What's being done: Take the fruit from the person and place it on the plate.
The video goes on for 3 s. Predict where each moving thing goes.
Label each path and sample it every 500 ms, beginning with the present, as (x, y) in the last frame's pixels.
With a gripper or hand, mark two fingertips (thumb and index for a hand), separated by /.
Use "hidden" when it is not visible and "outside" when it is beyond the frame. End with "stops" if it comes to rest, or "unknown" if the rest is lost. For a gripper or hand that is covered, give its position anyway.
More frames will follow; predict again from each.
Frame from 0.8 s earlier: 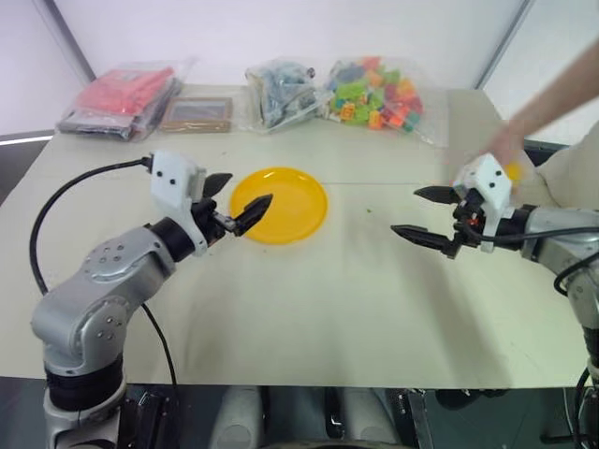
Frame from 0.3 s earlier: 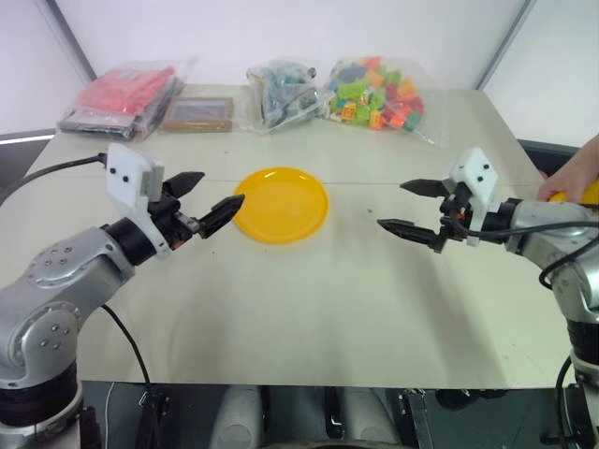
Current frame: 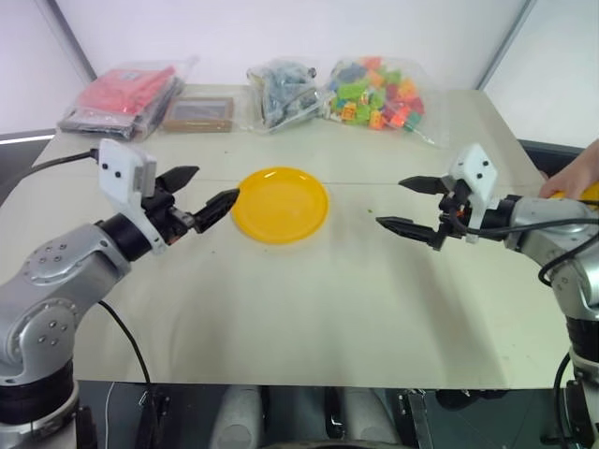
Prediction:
yellow mango: (580, 195) (580, 196) (385, 65) (361, 81) (362, 75) (336, 113) (309, 151)
left gripper: (199, 167)/(240, 189) (204, 164)/(244, 187) (212, 166)/(251, 190) (222, 153)/(262, 179) (225, 152)/(265, 181) (211, 160)/(252, 186) (197, 168)/(238, 192)
right gripper: (398, 182)/(376, 219) (401, 181)/(378, 218) (403, 188)/(380, 223) (405, 107)/(371, 127) (376, 98)/(344, 110) (346, 128)/(320, 139) (316, 157)/(295, 168)
person's hand: (564, 204)/(540, 197) (570, 203)/(537, 196) (369, 51)/(360, 47) (345, 69)/(336, 62) (346, 60)/(335, 60) (388, 98)/(370, 94) (430, 136)/(405, 129)

